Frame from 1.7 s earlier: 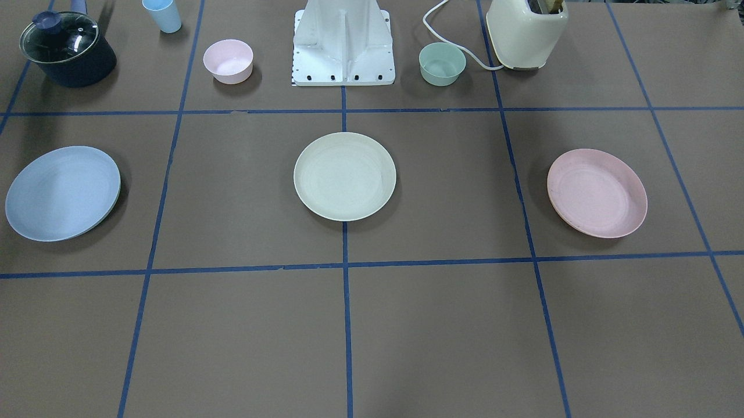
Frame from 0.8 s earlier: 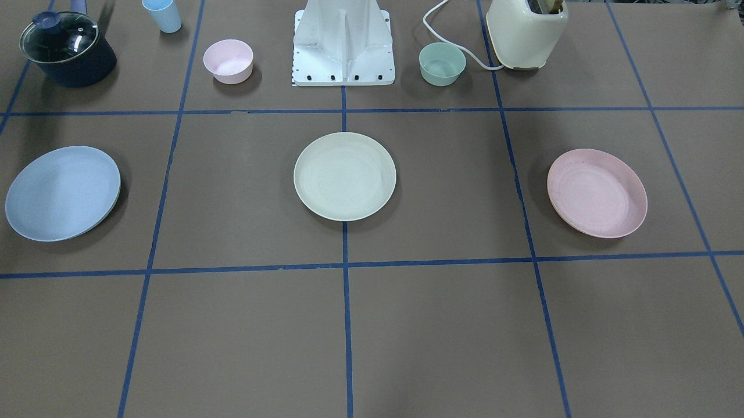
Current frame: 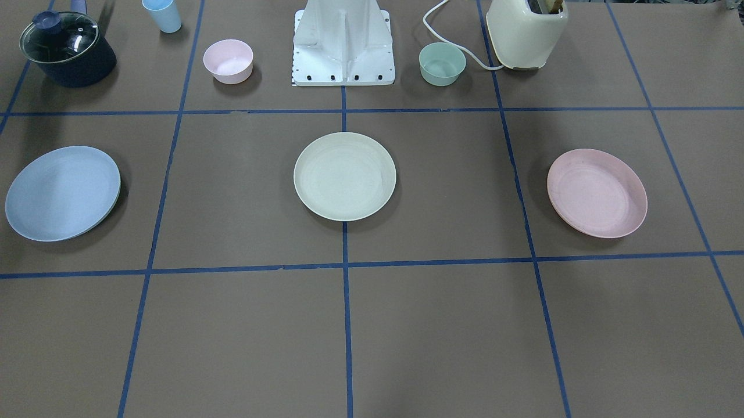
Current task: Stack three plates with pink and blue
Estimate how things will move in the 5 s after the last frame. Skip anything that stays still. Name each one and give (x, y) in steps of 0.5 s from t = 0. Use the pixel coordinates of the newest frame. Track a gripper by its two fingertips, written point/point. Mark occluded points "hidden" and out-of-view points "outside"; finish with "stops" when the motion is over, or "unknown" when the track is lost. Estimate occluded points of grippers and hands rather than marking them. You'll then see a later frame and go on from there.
pink plate: (596, 193) (596, 193) (596, 193) (596, 193) (596, 193) (596, 192) (593, 188) (590, 184) (579, 178) (524, 170) (448, 163)
robot's left gripper: outside outside/(718, 169) (699, 183)/(663, 171) (680, 186)/(645, 175) (675, 193)/(641, 183) (661, 196)/(628, 186) (650, 196)/(624, 188) (635, 193)/(631, 192) (618, 180)/(616, 179) (588, 166)/(586, 166) (497, 158)/(496, 158)

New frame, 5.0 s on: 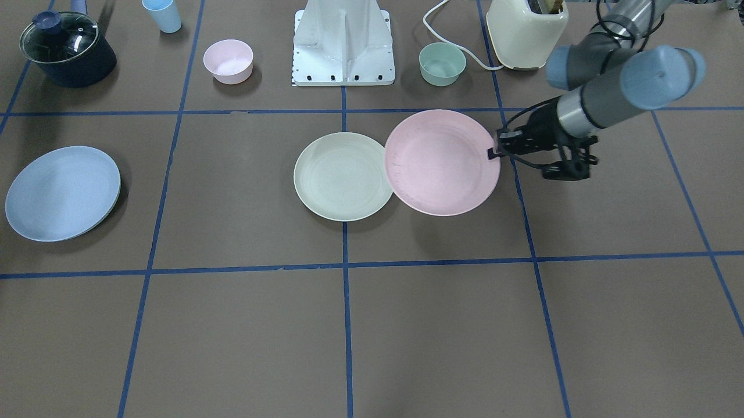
pink plate: (442, 163) (410, 161) (379, 160) (348, 159) (341, 159) (341, 163) (341, 167) stops
robot's left gripper: (488, 156)/(486, 156) (419, 144)/(417, 144) (399, 146)/(398, 146) (394, 154)/(392, 154) (389, 156)/(387, 155) (387, 156)/(384, 156) (393, 155)/(373, 150) (419, 159)/(399, 154) (454, 179)/(433, 174) stops
robot's right gripper: outside outside outside outside outside outside outside (35, 163)/outside (46, 175)/(10, 176) (44, 182)/(9, 182) (40, 187)/(19, 186)

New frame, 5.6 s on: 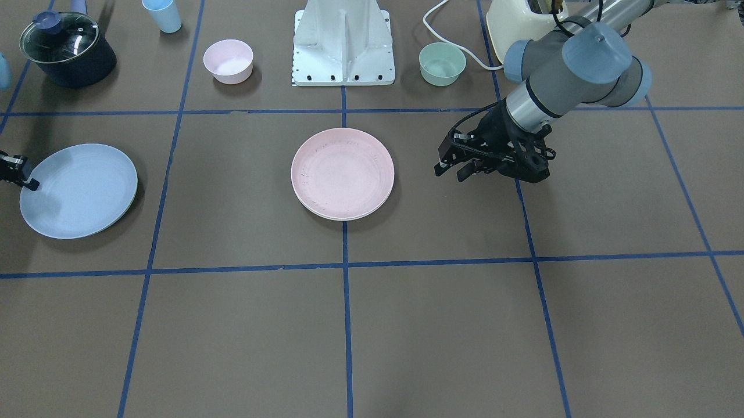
blue plate: (78, 190) (119, 206) (212, 205) (296, 201) (314, 189) (331, 178) (346, 168) stops
robot's left gripper: (456, 179)/(435, 174) (459, 179)/(438, 173) (489, 185)/(468, 178) (503, 190)/(482, 183) (503, 191)/(482, 184) (504, 191)/(483, 185) (504, 191)/(483, 185) (504, 191)/(482, 184) (516, 194)/(494, 186) (588, 199)/(564, 188) (684, 193)/(658, 180)
robot's right gripper: (39, 186)/(36, 186) (73, 194)/(72, 194) (157, 205)/(156, 205) (263, 187)/(261, 187) (296, 166)/(294, 166) (301, 160)/(299, 159) (302, 158)/(300, 158) (309, 157)/(285, 157) (271, 162)/(238, 160) (163, 178)/(127, 178) (42, 168)/(1, 171)

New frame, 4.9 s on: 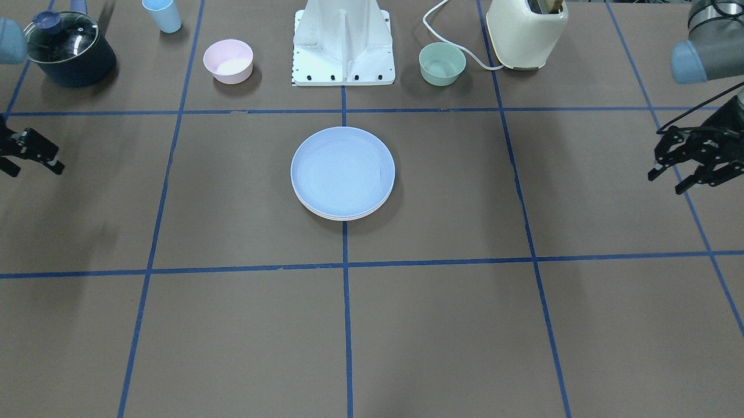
robot's left gripper: (669, 193)/(643, 180) (732, 191)/(705, 178) outside/(734, 172) outside outside outside outside outside outside outside outside
robot's right gripper: (62, 171)/(22, 174) outside outside outside outside outside outside stops

